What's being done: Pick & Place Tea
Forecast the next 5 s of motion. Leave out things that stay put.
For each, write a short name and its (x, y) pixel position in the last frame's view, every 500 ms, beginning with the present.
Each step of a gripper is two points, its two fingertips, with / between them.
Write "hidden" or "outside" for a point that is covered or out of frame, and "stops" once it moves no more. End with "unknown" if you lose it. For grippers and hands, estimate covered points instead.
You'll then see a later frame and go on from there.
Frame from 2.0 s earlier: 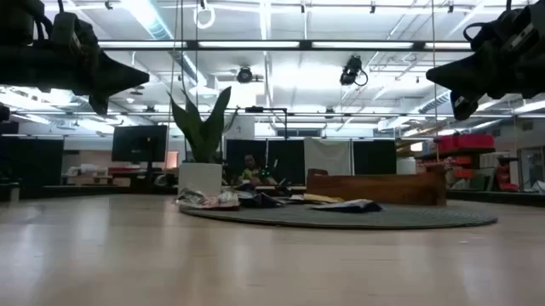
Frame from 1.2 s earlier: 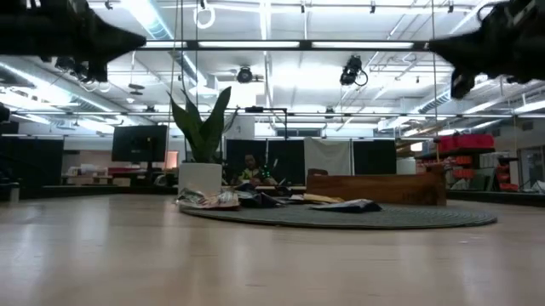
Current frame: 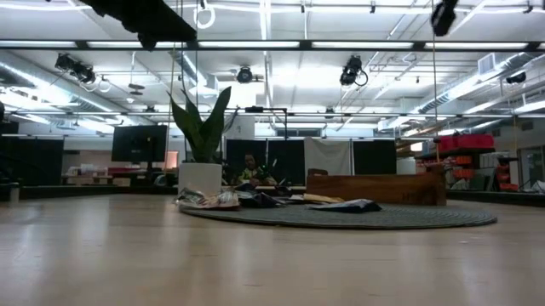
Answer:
dark blue tea packet: (346, 206) (346, 206) (346, 206) (345, 206) (345, 206) (338, 203) (318, 158) (291, 86) (264, 14) (265, 4) (266, 3)
robot's left gripper: (197, 40)/(196, 34) (198, 52)/(198, 35) (195, 57)/(195, 42) (195, 57)/(195, 42) (195, 57)/(195, 42) (195, 56)/(195, 42) (195, 56)/(195, 42) (211, 26)/(214, 4) (227, 11)/outside (247, 10)/outside (250, 0)/outside
robot's right gripper: outside (353, 44)/(351, 68) (365, 152)/(359, 166) (352, 185)/(350, 191) (358, 198)/(356, 200) (357, 208)/(354, 209) (357, 188)/(356, 188) (297, 83)/(297, 83) (269, 21)/(269, 21) (266, 12)/(267, 12) (263, 9)/(263, 9)

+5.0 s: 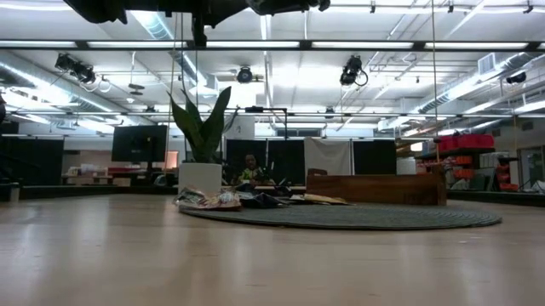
dark blue tea packet: (266, 3) (261, 7) (257, 15) (255, 25) (254, 29) (254, 29) (253, 30) (294, 59) (334, 88) (353, 122) (367, 158)
robot's left gripper: (250, 0)/outside outside (252, 12)/(252, 12) (250, 16)/(250, 15) (250, 18)/(250, 17) (249, 17)/(249, 17) (249, 18)/(249, 17) (248, 30)/(247, 22) (242, 26)/(242, 16) stops
robot's right gripper: (263, 9)/(263, 9) (265, 1)/(269, 4) outside outside outside/(251, 11) (257, 5)/(257, 26) (256, 15)/(256, 16) (280, 31)/(280, 31) (335, 72)/(335, 72) (370, 143)/(370, 143) (374, 162)/(374, 162)

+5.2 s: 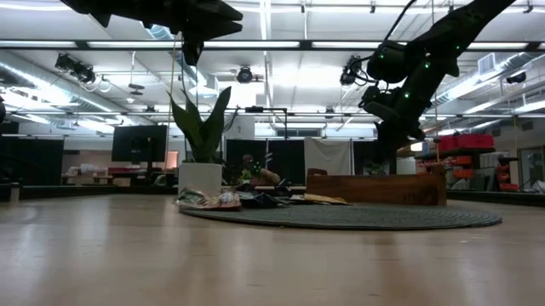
colourful printed tea packet: (208, 200) (208, 200) (208, 200) (208, 200) (208, 200) (208, 200) (209, 200) (211, 200) (213, 201) (218, 185) (224, 165)
robot's left gripper: (242, 27)/(242, 17) (237, 45)/(237, 35) (195, 109)/(197, 90) (180, 167)/(193, 148) (171, 177)/(195, 158) (175, 199)/(205, 178) (180, 208)/(212, 187) (177, 209)/(198, 197) (186, 204)/(198, 196) (189, 201)/(197, 197) (199, 179)/(199, 179)
robot's right gripper: (374, 162)/(375, 162) (366, 150)/(374, 153) (343, 91)/(350, 98) (335, 84)/(342, 95) (323, 73)/(329, 87) (317, 79)/(323, 94) (313, 77)/(318, 91) (311, 79)/(317, 92) stops

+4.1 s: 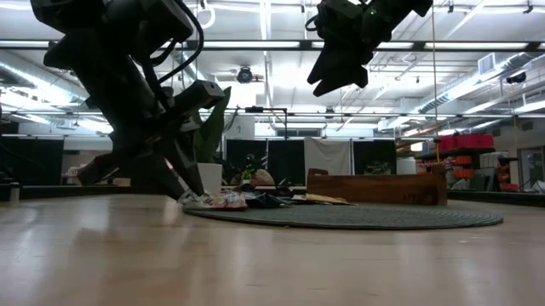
colourful printed tea packet: (213, 201) (219, 181) (225, 162) (232, 142) (235, 107) (238, 74) (241, 55) (245, 49) (252, 40) (253, 36) (255, 26)
robot's left gripper: (187, 203)/(199, 195) (193, 199)/(195, 198) (200, 172)/(200, 172) (215, 128)/(215, 128) (230, 81)/(230, 81) (224, 66)/(224, 66) (228, 51)/(228, 51) (232, 47)/(232, 47) (239, 36)/(239, 36) (239, 36)/(239, 36) (225, 20)/(226, 15)
robot's right gripper: (310, 83)/(315, 95) (310, 83)/(315, 95) (310, 82)/(315, 94) (301, 49)/(299, 67) (289, 11)/(283, 35) (264, 15)/(261, 33) (256, 17)/(254, 37) (260, 26)/(259, 45) (261, 31)/(262, 49) (265, 45)/(265, 46) (274, 45)/(274, 45)

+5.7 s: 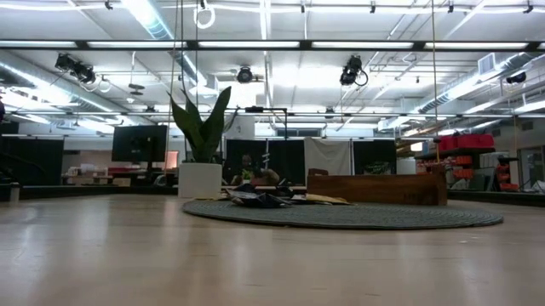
robot's left gripper: outside outside outside outside outside outside outside (240, 8)/(240, 7) (240, 12)/(240, 11) stops
robot's right gripper: outside outside outside outside outside outside outside outside stops

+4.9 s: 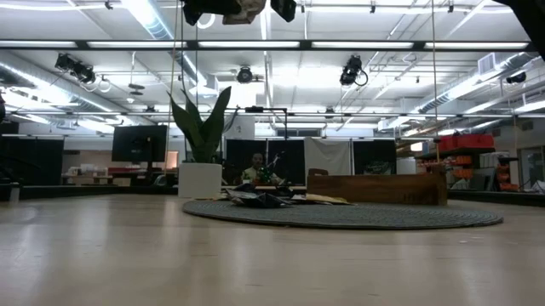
colourful printed tea packet: (244, 7) (268, 20) (307, 100) (335, 151) (335, 163) (335, 166) (336, 167) (338, 169) (338, 173) stops
robot's left gripper: (240, 13)/(240, 10) (230, 32)/(231, 25) (227, 37)/(229, 30) (227, 36)/(230, 30) (230, 33)/(233, 26) (233, 29)/(236, 22) (235, 26)/(238, 19) (235, 26)/(238, 19) (237, 22)/(241, 15) (237, 25)/(240, 18) (222, 86)/(225, 80)
robot's right gripper: outside (273, 18)/(273, 18) (307, 95)/(307, 95) (334, 142)/(334, 142) (334, 156)/(334, 156) (333, 158)/(333, 158) (335, 159)/(335, 159) (337, 161)/(337, 161) (335, 160)/(338, 161) (321, 135)/(328, 140) (328, 76)/(330, 87)

